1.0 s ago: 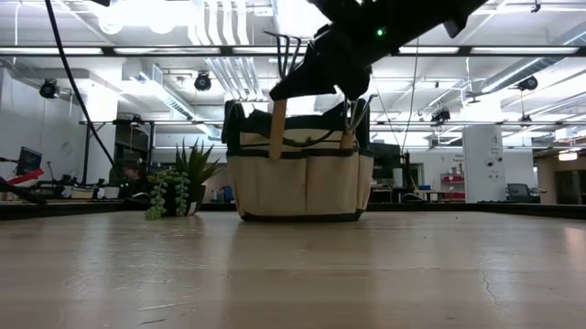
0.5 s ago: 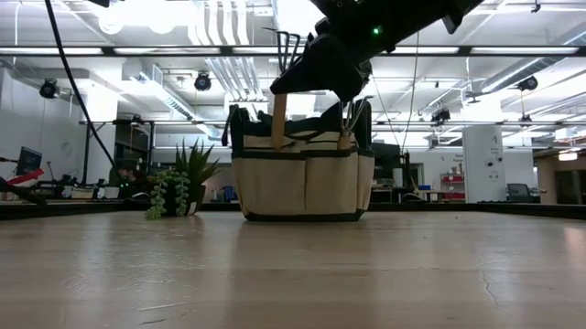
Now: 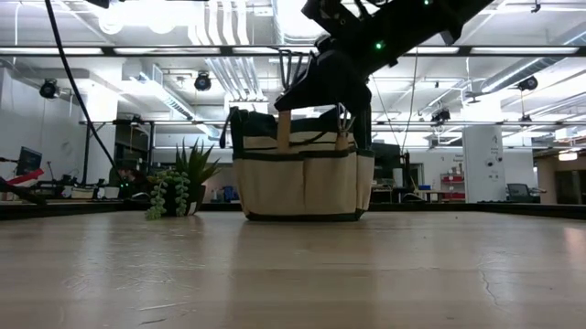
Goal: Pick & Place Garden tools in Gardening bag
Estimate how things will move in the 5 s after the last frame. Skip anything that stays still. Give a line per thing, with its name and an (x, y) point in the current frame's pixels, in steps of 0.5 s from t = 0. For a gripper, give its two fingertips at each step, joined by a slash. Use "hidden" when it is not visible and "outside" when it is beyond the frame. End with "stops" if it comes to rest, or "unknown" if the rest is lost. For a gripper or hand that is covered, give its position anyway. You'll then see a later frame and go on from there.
wooden-handled hand rake: (286, 112) (286, 121) (288, 128) (287, 135) (286, 144) (285, 150) (283, 140) (280, 152) stops
robot's left gripper: outside outside outside outside (209, 2)/outside (209, 2)/outside (209, 3)/outside (208, 7)/outside (209, 7)/outside (209, 7)/outside (222, 15)/(226, 12)
robot's right gripper: (278, 105)/(279, 103) (279, 116)/(280, 115) (278, 118)/(282, 113) (279, 118)/(285, 115) (280, 123)/(285, 121) (278, 110)/(282, 109) (276, 100)/(281, 101) (282, 134)/(286, 132) (280, 119)/(284, 118) (284, 100)/(289, 100) (296, 58)/(296, 59)

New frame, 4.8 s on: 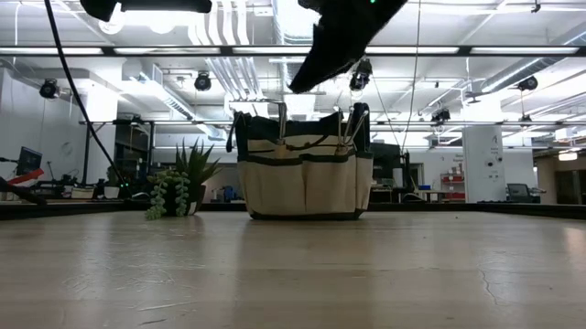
robot's left gripper: (211, 4)/outside (228, 44)/(228, 44) (180, 16)/(179, 16) (135, 19)/(135, 19) (122, 41)/(121, 41) (118, 63)/(117, 63) (118, 68)/(118, 67) stops
robot's right gripper: (292, 89)/(294, 91) outside (397, 21)/(397, 21) (432, 51)/(432, 51) (460, 48)/(460, 48) (468, 57)/(468, 57) stops

